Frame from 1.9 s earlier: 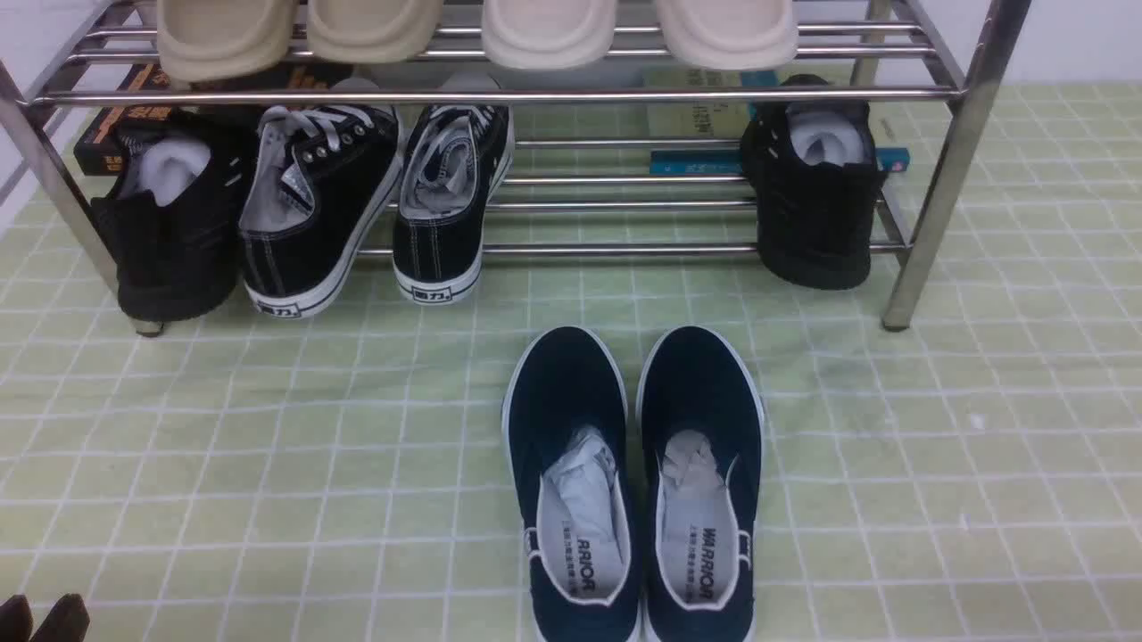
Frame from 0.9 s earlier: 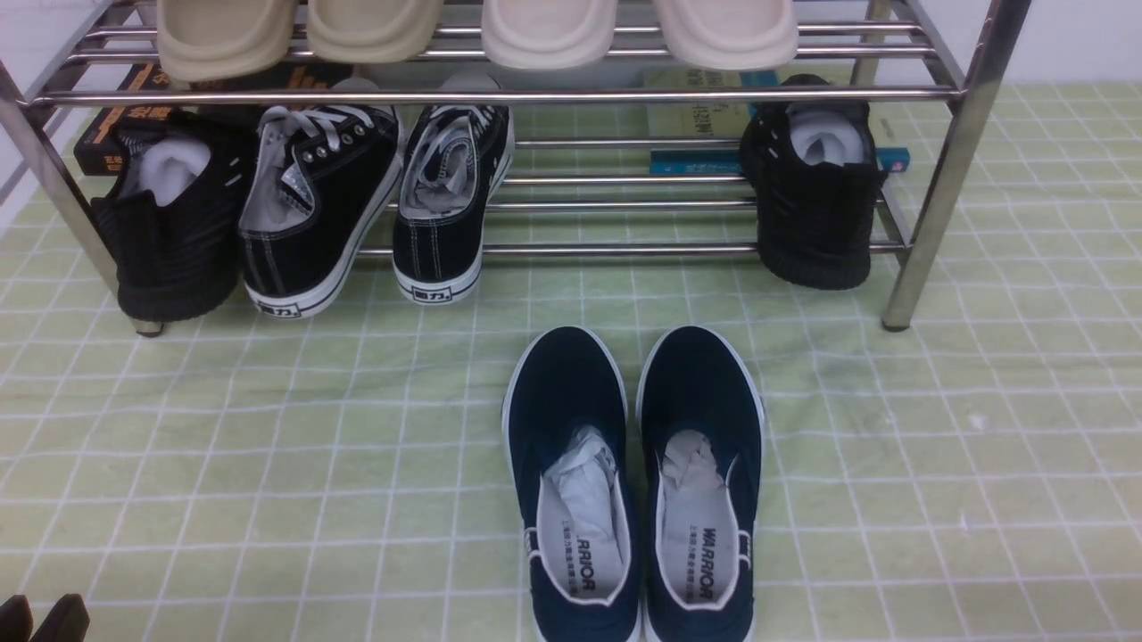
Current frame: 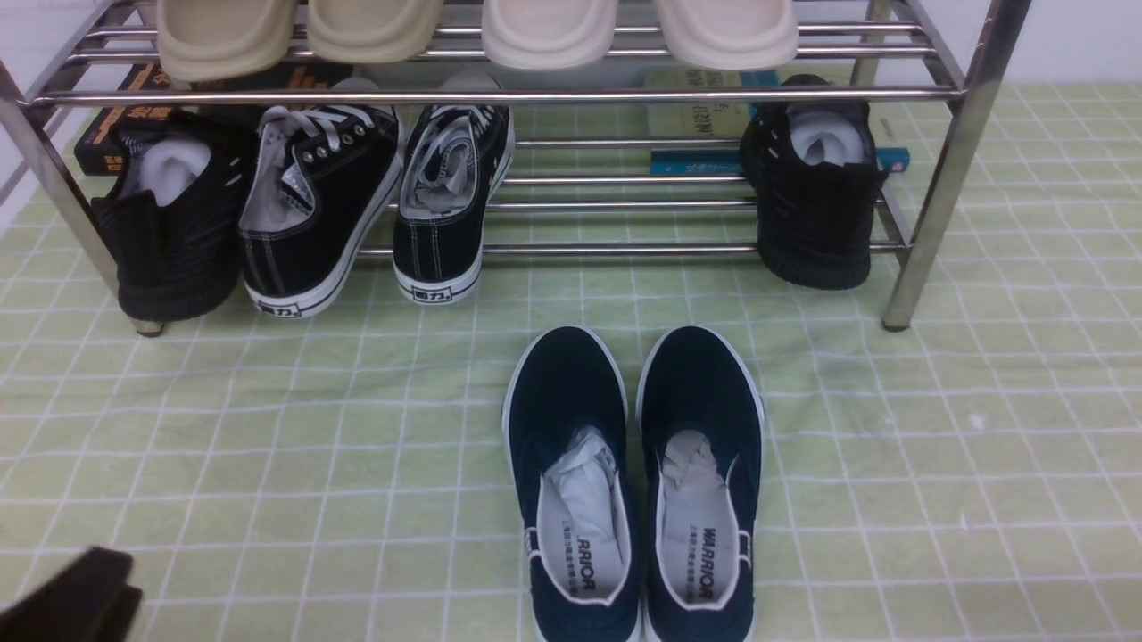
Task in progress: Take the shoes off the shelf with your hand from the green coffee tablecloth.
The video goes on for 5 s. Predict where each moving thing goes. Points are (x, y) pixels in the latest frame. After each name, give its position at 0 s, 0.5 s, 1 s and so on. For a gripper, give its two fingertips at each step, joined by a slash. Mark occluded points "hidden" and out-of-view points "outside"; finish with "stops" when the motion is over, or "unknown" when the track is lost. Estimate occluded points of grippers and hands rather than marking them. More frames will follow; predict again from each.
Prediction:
black canvas sneaker with white laces: (451, 193) (451, 193) (451, 193) (451, 193) (451, 193) (439, 204) (427, 215) (276, 432) (288, 495) (295, 489) (280, 492)
robot's left gripper: (110, 589)/(99, 559) (79, 475)/(79, 475) (223, 301)/(225, 301) (353, 205)/(399, 195) (388, 221)/(437, 213) (407, 219)/(408, 219) (365, 178)/(367, 178) (133, 430)/(136, 429) (206, 533)/(208, 531) (211, 528)/(214, 526) (171, 562)/(221, 535)

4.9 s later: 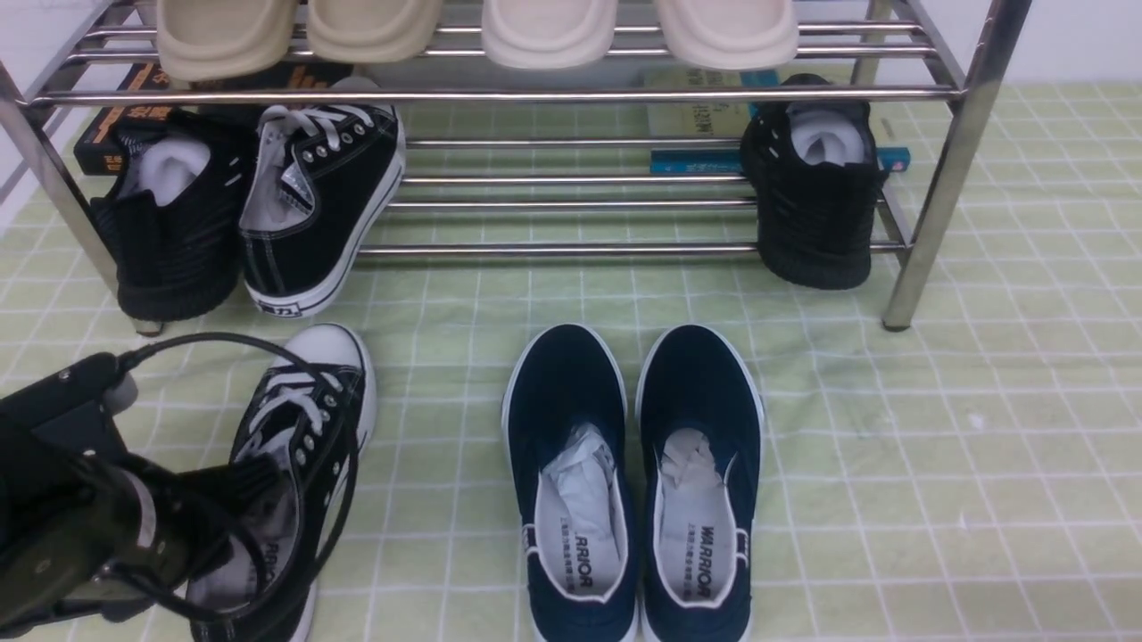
black canvas sneaker with white laces: (319, 198) (319, 198) (319, 198) (319, 198) (319, 198) (344, 223) (369, 247) (417, 337) (421, 377) (442, 429) (445, 458)
robot's left gripper: (180, 563)/(215, 544) (143, 357)/(202, 331) (221, 163)/(222, 163) (231, 210)/(252, 206) (219, 227)/(267, 219) (258, 241)/(269, 239) (325, 236)/(327, 236) (316, 384)/(319, 383) (341, 425)/(346, 423) (377, 493)/(383, 491) (354, 465)/(362, 462)

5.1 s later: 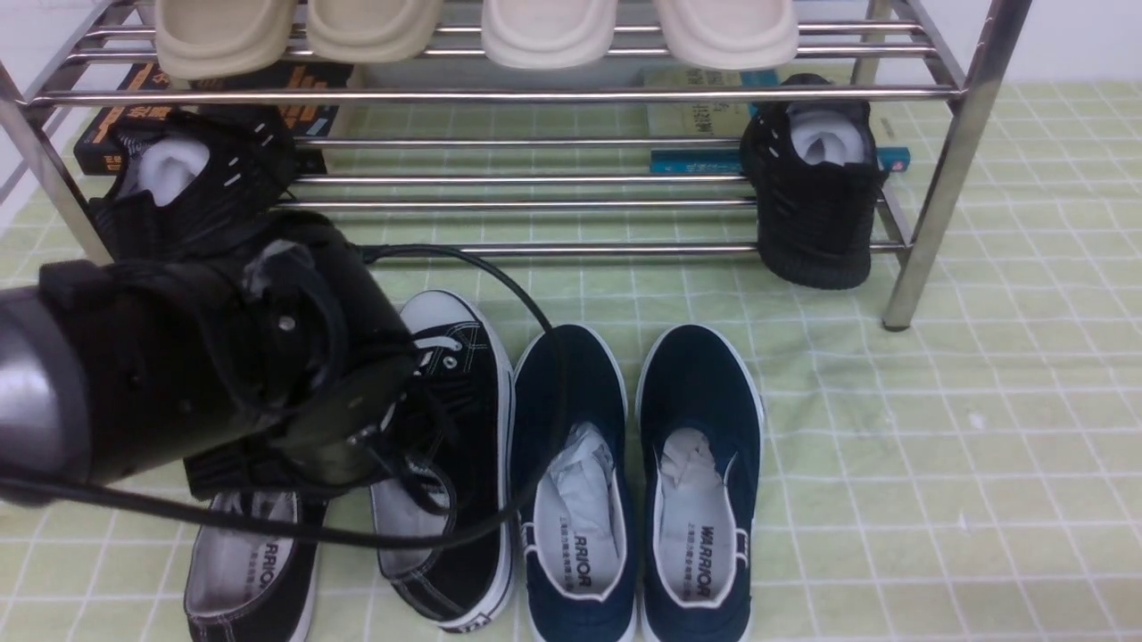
black canvas sneaker with white laces: (444, 462) (444, 462) (444, 462) (439, 465) (412, 478) stops
robot's left gripper: (350, 466)/(359, 463) (358, 458)/(377, 454) (416, 513)/(480, 501) (454, 502)/(459, 501) (425, 515)/(431, 514) (400, 466)/(469, 454) (179, 455)/(179, 455) (250, 544)/(251, 544) (258, 575)/(260, 576) (237, 568)/(242, 570) (56, 640)/(65, 640)

